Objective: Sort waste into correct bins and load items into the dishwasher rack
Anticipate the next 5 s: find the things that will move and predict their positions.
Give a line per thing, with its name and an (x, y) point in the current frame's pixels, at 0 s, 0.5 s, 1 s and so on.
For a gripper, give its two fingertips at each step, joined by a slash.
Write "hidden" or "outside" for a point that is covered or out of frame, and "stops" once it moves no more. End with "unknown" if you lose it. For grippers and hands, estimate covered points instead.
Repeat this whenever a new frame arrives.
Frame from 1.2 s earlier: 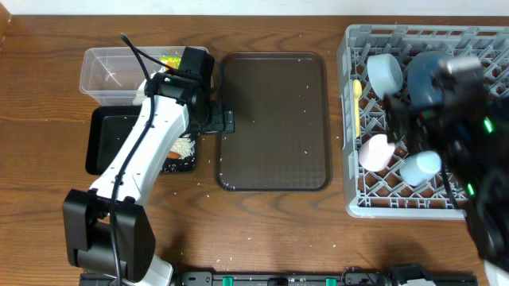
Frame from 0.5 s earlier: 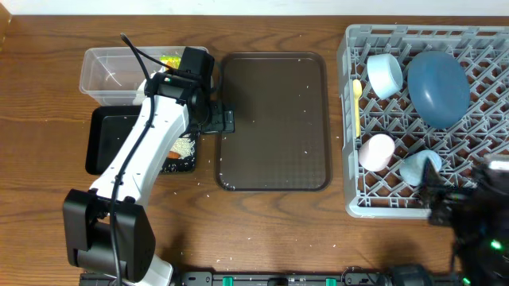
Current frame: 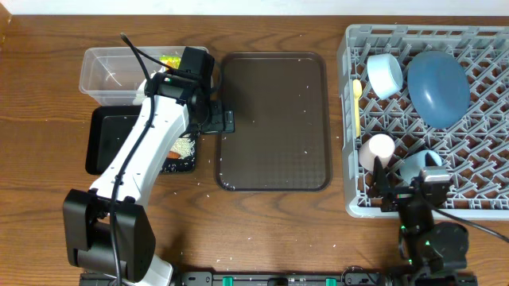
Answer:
robot's left gripper: (192, 127)/(229, 125) (192, 127)/(229, 125) (192, 127)/(229, 125) (192, 119)/(229, 117) (185, 73)/(226, 87) (143, 129)/(189, 138) (140, 156)/(183, 159) (139, 161)/(182, 163) stops
robot's right gripper: (376, 158)/(423, 155) (366, 165)/(409, 160) stops

